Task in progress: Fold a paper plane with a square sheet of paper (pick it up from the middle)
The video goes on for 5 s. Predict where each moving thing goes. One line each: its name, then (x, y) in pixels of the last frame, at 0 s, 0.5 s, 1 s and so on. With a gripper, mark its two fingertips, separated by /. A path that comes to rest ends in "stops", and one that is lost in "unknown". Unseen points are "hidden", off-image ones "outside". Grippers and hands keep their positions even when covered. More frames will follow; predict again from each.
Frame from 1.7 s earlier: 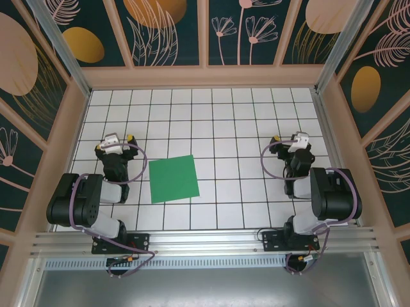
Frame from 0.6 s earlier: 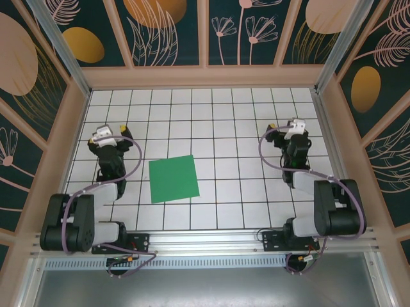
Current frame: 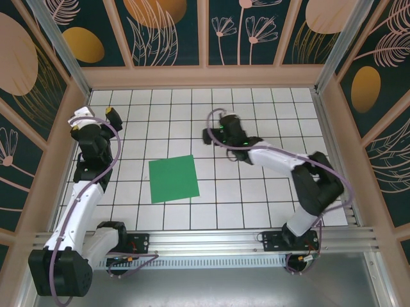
green square paper sheet: (174, 179) (177, 178) (180, 176) (193, 167) (208, 155) (209, 158) (221, 163) (221, 163) (221, 163) (222, 162) (215, 161)
robot's left gripper: (83, 122)/(107, 110) (86, 128)/(110, 116) (84, 129)/(108, 117) (85, 130)/(109, 118) (85, 130)/(109, 118) (87, 129)/(111, 118) (90, 130)/(113, 119) (92, 131)/(116, 120) (93, 132)/(117, 121) stops
robot's right gripper: (208, 132)/(229, 132) (174, 165)/(192, 156) (173, 171)/(189, 159) (205, 150)/(222, 141) (184, 145)/(194, 143) (187, 157)/(196, 156) (197, 160)/(215, 157) (211, 162)/(231, 156) (212, 166)/(231, 159) (214, 165)/(231, 159) (215, 160)/(222, 160)

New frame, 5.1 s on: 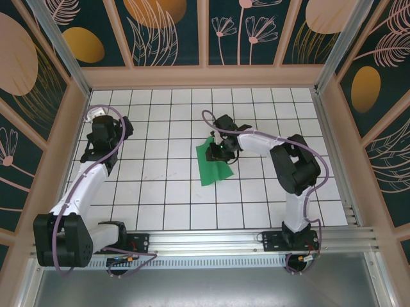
green square paper sheet: (214, 161) (213, 158) (213, 155) (215, 155) stops
robot's left gripper: (100, 132)/(122, 121) (135, 139)/(149, 127) (155, 148)/(167, 136) (181, 152)/(190, 145) (202, 155)/(207, 151) (204, 156)/(209, 153) (208, 153)/(208, 153) (210, 155)/(210, 154) (201, 156)/(207, 153) (189, 146)/(200, 141) (186, 145)/(203, 139)
robot's right gripper: (209, 159)/(215, 159) (205, 148)/(210, 150) (214, 151)/(224, 155) (217, 152)/(227, 156) (219, 151)/(228, 156) (220, 150)/(229, 155) (220, 149)/(229, 155) (219, 151)/(229, 156) (220, 154)/(228, 158) stops

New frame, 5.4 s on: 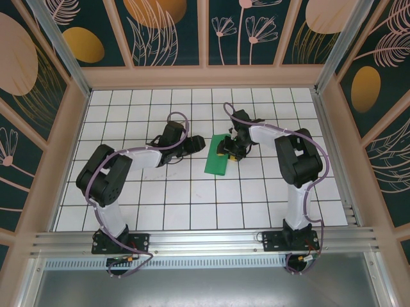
robot's left gripper: (193, 147)/(203, 143) (197, 149)/(205, 145) (197, 149)/(205, 146) (204, 151)/(208, 149) (208, 151)/(211, 149) (212, 152)/(214, 151) (211, 153)/(212, 153) stops
robot's right gripper: (220, 157)/(229, 160) (220, 157)/(229, 161) (220, 158)/(229, 161) (219, 157)/(229, 161) (220, 158)/(229, 161) (219, 158)/(229, 161) (220, 158)/(229, 161) (219, 153)/(230, 158) (222, 149)/(224, 150) (222, 154)/(223, 155) (233, 156)/(233, 157)

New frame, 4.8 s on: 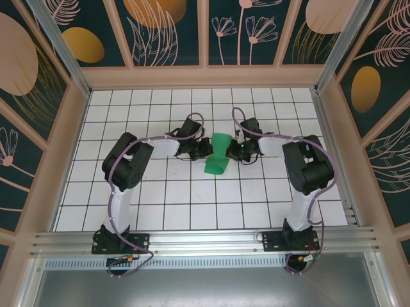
robot's right gripper: (227, 156)/(228, 156) (226, 148)/(227, 148) (222, 150)/(222, 150) (235, 141)/(236, 141) (226, 142)/(226, 143) (238, 135)/(238, 135) (221, 154)/(221, 154) (222, 164)/(223, 164) (226, 168)/(227, 168) (218, 168)/(219, 168) (226, 177)/(226, 177)

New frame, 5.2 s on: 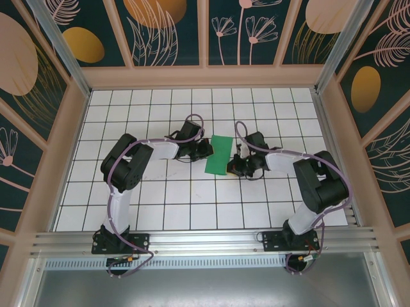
robot's left gripper: (211, 154)/(211, 153) (209, 153)/(209, 153) (205, 153)/(205, 153) (203, 151)/(205, 151) (210, 156)/(211, 156) (216, 168)/(217, 168) (206, 171)/(207, 171) (203, 169)/(204, 169) (207, 169)/(209, 169) (207, 169)/(209, 169) (216, 173)/(217, 172)
robot's right gripper: (227, 171)/(227, 172) (225, 157)/(226, 157) (218, 149)/(219, 149) (220, 145)/(220, 145) (228, 156)/(229, 156) (224, 160)/(224, 160) (222, 159)/(222, 160) (221, 153)/(221, 153) (224, 151)/(225, 151) (231, 161)/(232, 161) (228, 166)/(229, 166)

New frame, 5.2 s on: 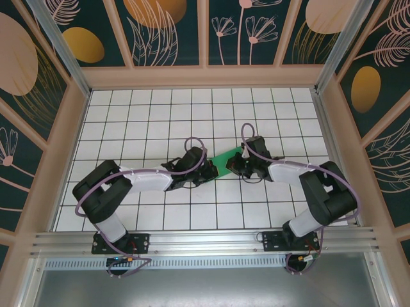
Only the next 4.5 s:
robot's right gripper: (226, 166)/(227, 166) (226, 171)/(227, 172) (226, 172)/(227, 173) (226, 172)/(226, 172) (226, 171)/(226, 171) (226, 171)/(226, 171) (226, 171)/(226, 171) (235, 166)/(235, 166) (250, 160)/(250, 160) (232, 164)/(232, 164)

